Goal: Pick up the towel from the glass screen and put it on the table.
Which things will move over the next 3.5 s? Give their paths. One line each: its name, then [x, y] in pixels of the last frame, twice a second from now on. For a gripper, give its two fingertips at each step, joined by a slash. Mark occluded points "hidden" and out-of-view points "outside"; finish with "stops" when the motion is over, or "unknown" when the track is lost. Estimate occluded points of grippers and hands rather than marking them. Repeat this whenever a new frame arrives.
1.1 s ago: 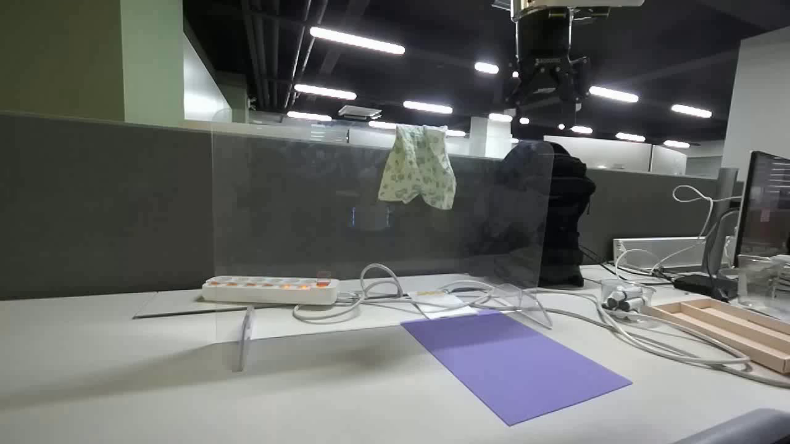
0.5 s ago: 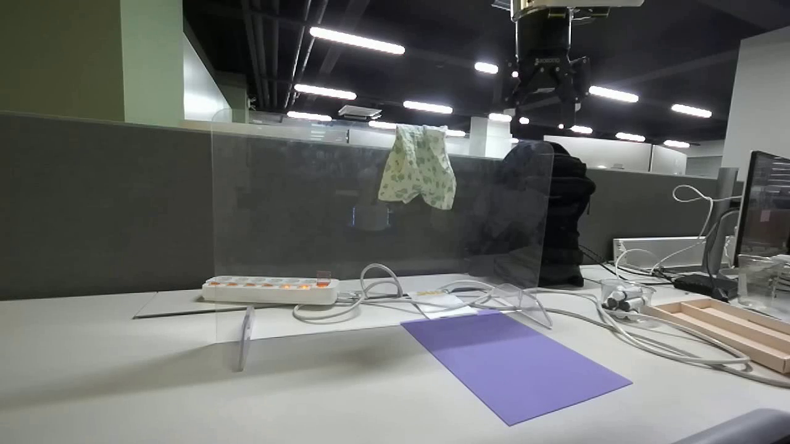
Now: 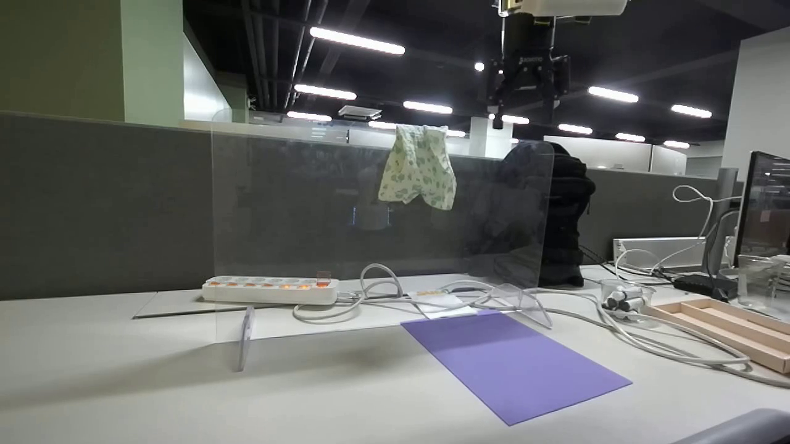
green patterned towel: [418, 168] [418, 168] [418, 168] [419, 168] [423, 173] [448, 201] [507, 308] [496, 350]
black robot gripper: [497, 127]/[547, 125] [455, 128]/[496, 126] [431, 137]/[467, 137] [432, 144]/[448, 144] [452, 152]/[458, 152] [487, 182]/[494, 182] [510, 208]/[517, 207] [504, 209]/[530, 203]

